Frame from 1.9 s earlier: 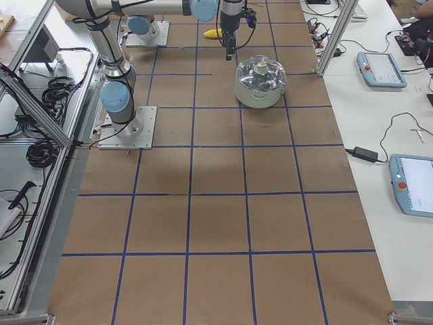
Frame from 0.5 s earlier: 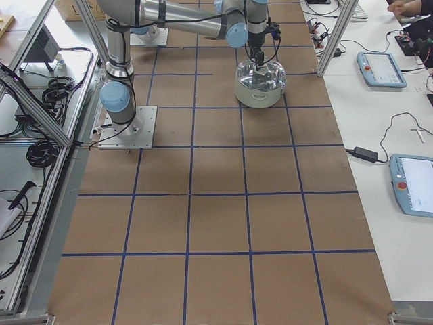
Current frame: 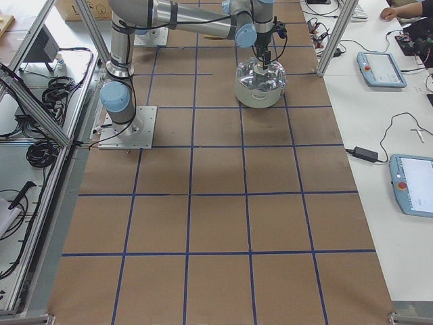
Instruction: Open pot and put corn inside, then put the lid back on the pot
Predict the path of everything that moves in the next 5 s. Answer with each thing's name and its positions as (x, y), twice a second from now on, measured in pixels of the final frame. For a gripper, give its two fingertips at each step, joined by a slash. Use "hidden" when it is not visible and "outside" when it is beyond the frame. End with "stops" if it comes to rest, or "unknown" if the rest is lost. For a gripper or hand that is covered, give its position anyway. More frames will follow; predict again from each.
glass pot lid: (260, 72) (260, 72) (259, 69) (258, 65) (249, 62) (237, 63) (234, 66) (231, 69) stops
yellow corn cob: (219, 33) hidden hidden hidden (219, 33) (219, 33) (219, 33) (219, 33) (221, 32) (227, 34) (240, 44)
robot's left gripper: outside outside outside outside outside (230, 5)/(230, 12) (224, 22)/(224, 30) (222, 30)/(222, 38) (223, 33)/(223, 36) (231, 31)/(231, 33) (244, 35)/(244, 37)
robot's right gripper: (259, 58)/(265, 69) (258, 60)/(264, 70) (259, 63)/(263, 69) (258, 60)/(262, 66) (249, 45)/(252, 51) (234, 54)/(237, 61) (230, 58)/(232, 65) stops

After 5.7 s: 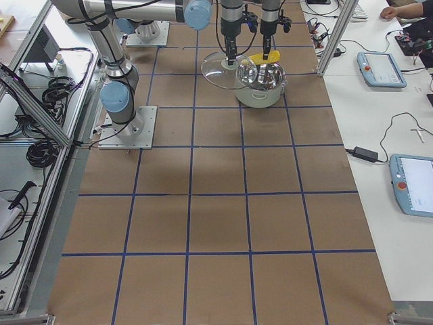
glass pot lid: (229, 70) (229, 70) (234, 68) (241, 64) (248, 61) (257, 64) (259, 66) (259, 68) (260, 71) stops
yellow corn cob: (261, 59) (263, 67) (262, 74) (261, 79) (259, 84) stops
robot's left gripper: (266, 57)/(266, 59) (269, 60)/(269, 63) (269, 50)/(270, 59) (265, 26)/(265, 34) outside/(245, 7) outside stops
robot's right gripper: (229, 58)/(231, 65) (229, 58)/(231, 65) (229, 58)/(231, 65) (232, 56)/(234, 63) (245, 49)/(248, 56) (257, 52)/(260, 59) (260, 60)/(264, 66) stops

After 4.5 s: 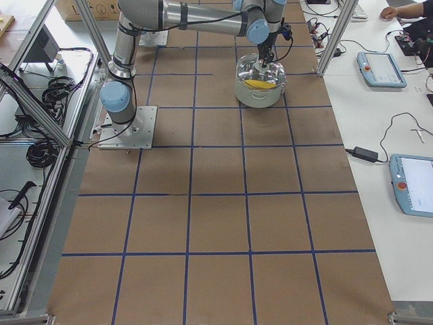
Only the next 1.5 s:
robot's right gripper: (260, 61)/(264, 68) (262, 59)/(266, 68) (258, 54)/(264, 66) (236, 52)/(240, 65)

